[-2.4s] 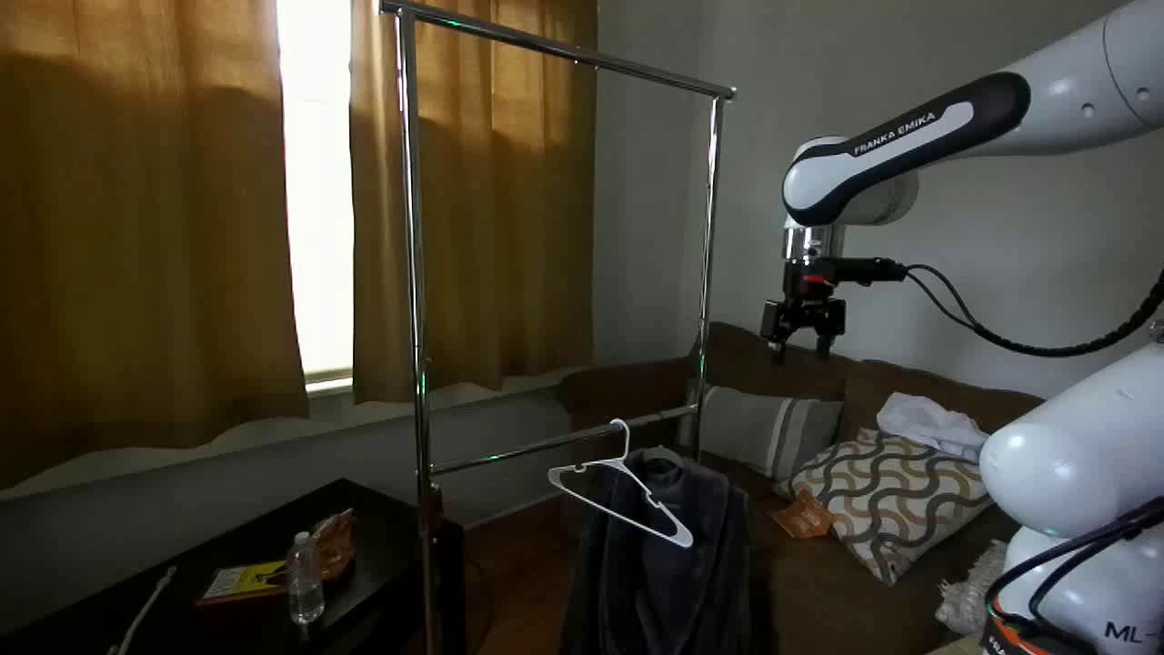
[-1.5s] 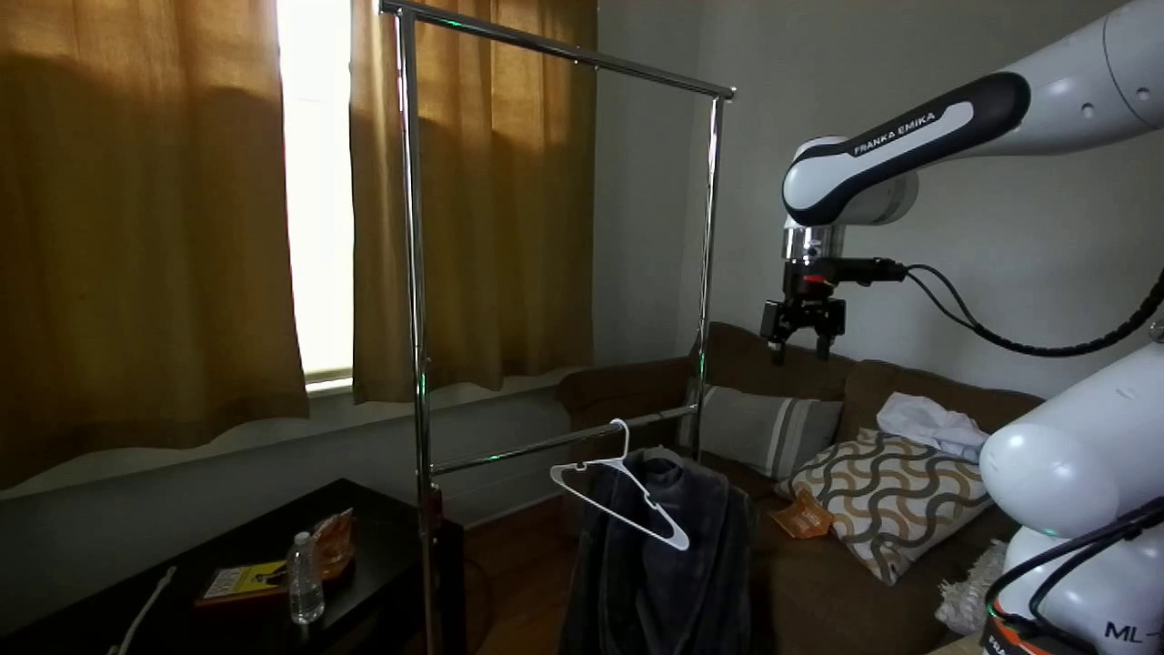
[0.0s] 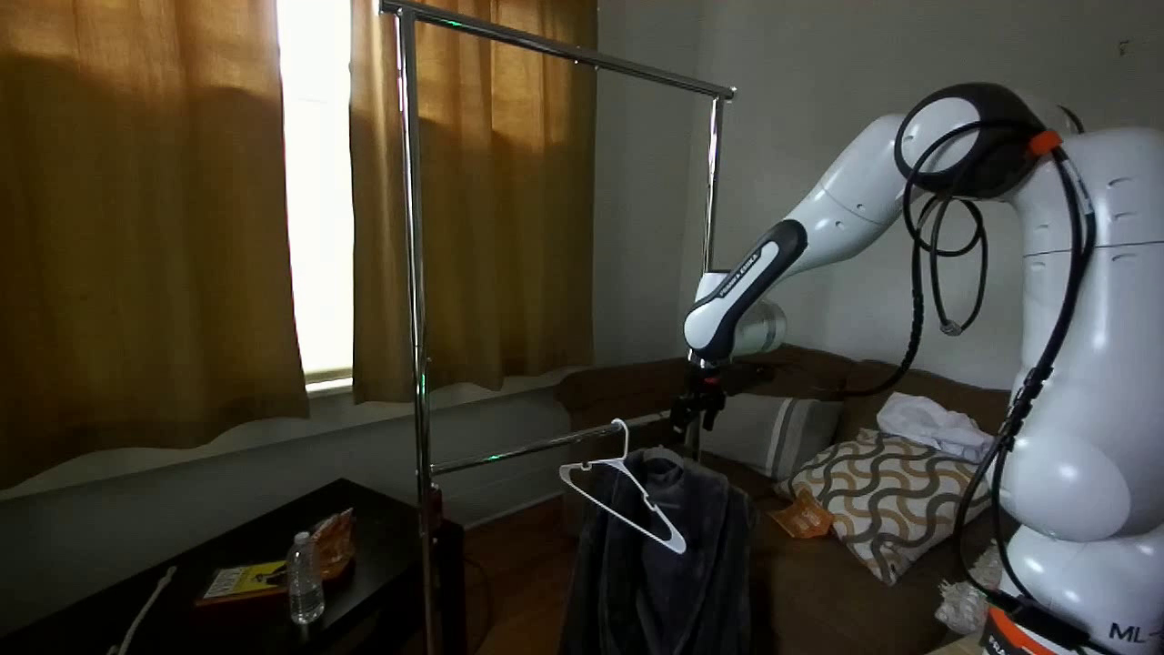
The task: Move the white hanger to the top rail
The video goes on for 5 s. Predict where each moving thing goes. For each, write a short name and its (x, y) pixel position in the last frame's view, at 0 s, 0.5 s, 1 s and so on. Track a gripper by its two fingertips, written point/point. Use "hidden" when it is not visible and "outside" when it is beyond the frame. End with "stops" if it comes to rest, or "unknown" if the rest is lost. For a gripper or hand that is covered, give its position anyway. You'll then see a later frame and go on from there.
gripper: (707, 431)/(682, 443) (694, 442)/(669, 454) (681, 443)/(656, 454) (664, 462)/(636, 473) (652, 467)/(623, 474) (633, 469)/(618, 473) (624, 471)/(620, 472) (623, 472)/(618, 473) (621, 470)/(618, 470) (621, 466)/(618, 467) (640, 465)/(638, 466)

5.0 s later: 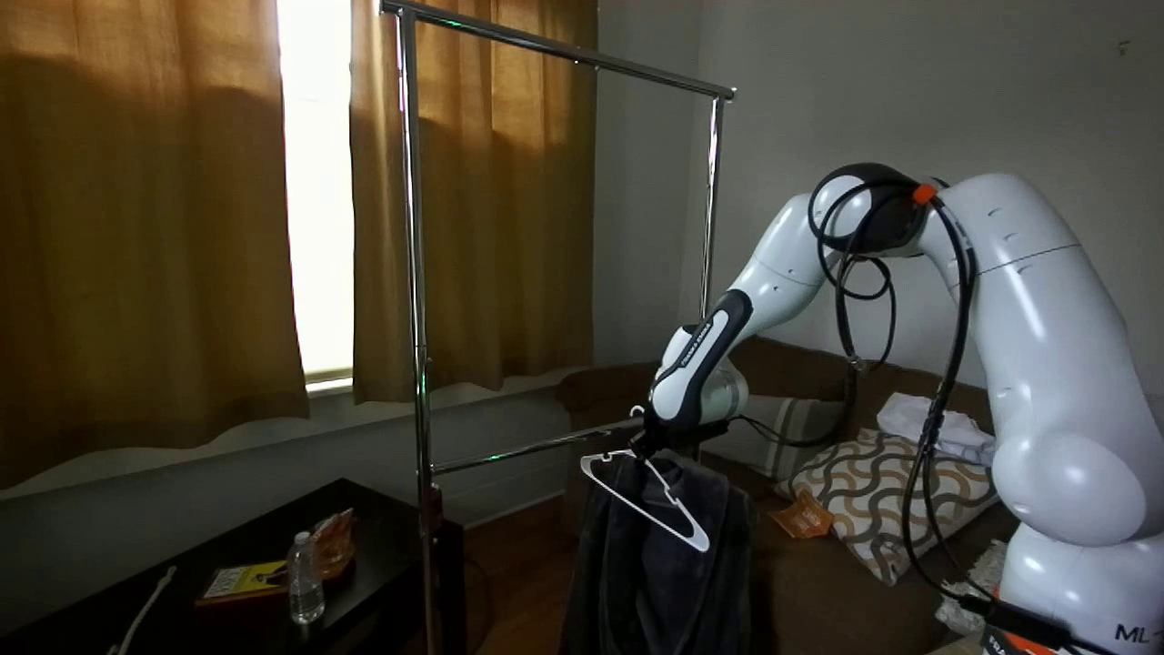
white plastic hanger: (644, 482) (671, 469) (692, 438) (700, 399) (702, 386) (694, 354) (680, 302) (668, 253) (663, 241) (650, 209) (635, 172)
gripper: (640, 465)/(638, 466) (662, 455)/(659, 456) (682, 424)/(680, 425) (690, 379)/(688, 380) (690, 372)/(689, 373) (685, 346)/(684, 348) (677, 289)/(675, 290) (666, 238)/(664, 239) (660, 226)/(658, 227) (650, 195)/(647, 196) (636, 150)/(634, 151)

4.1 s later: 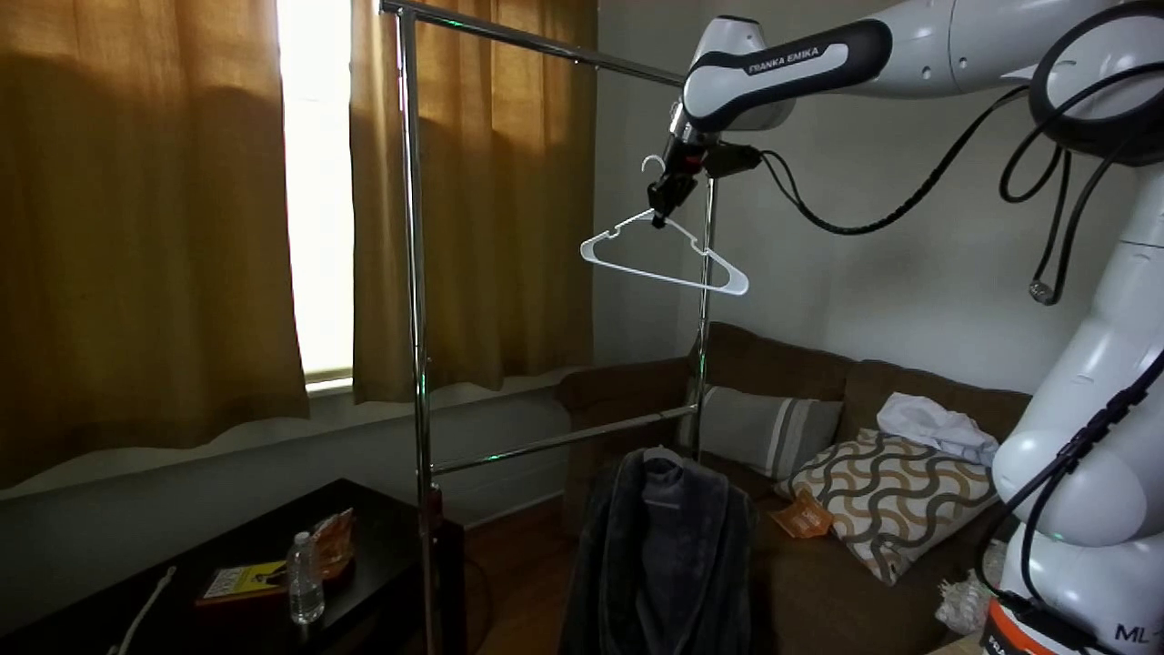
white plastic hanger: (662, 240) (648, 204) (633, 167) (621, 137) (617, 135) (619, 131) (625, 121) (619, 125) (614, 132) (622, 140) (627, 143)
gripper: (660, 226)/(658, 227) (647, 187)/(645, 188) (635, 146)/(633, 146) (631, 120)/(628, 120) (628, 119)/(625, 119) (627, 118)/(625, 119) (636, 107)/(633, 107) (632, 111)/(630, 111) (625, 119)/(623, 119) (624, 129)/(619, 129) (636, 132)/(614, 131)

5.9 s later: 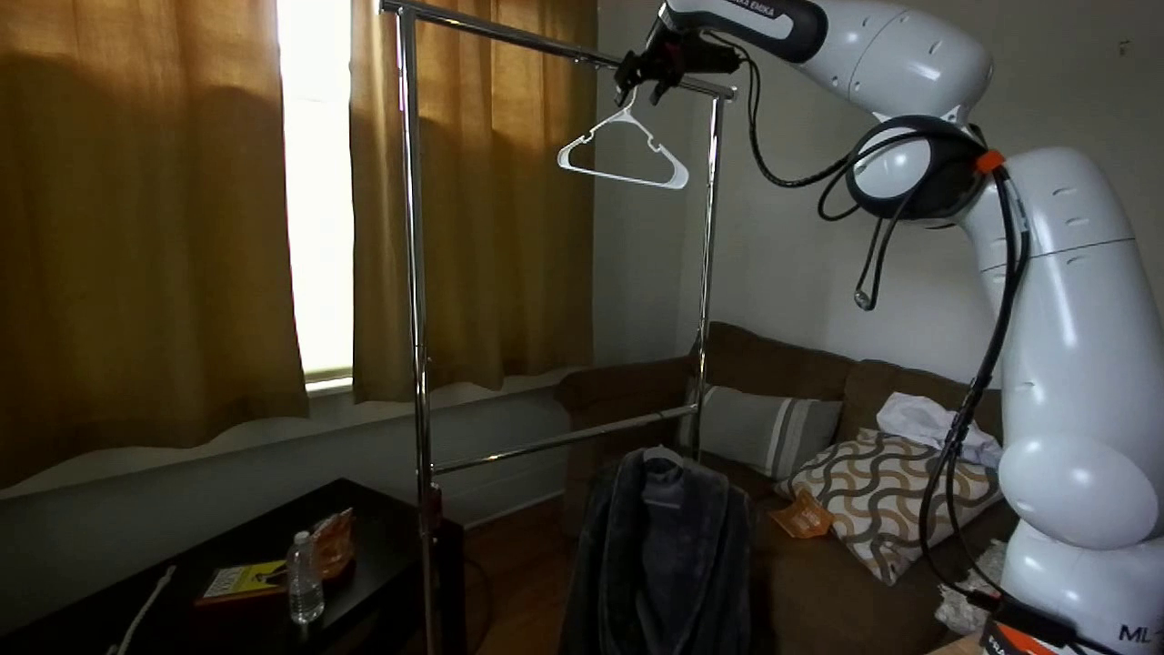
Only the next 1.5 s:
gripper: (653, 103)/(621, 105) (671, 73)/(634, 79) (702, 46)/(658, 52) (702, 45)/(656, 46)

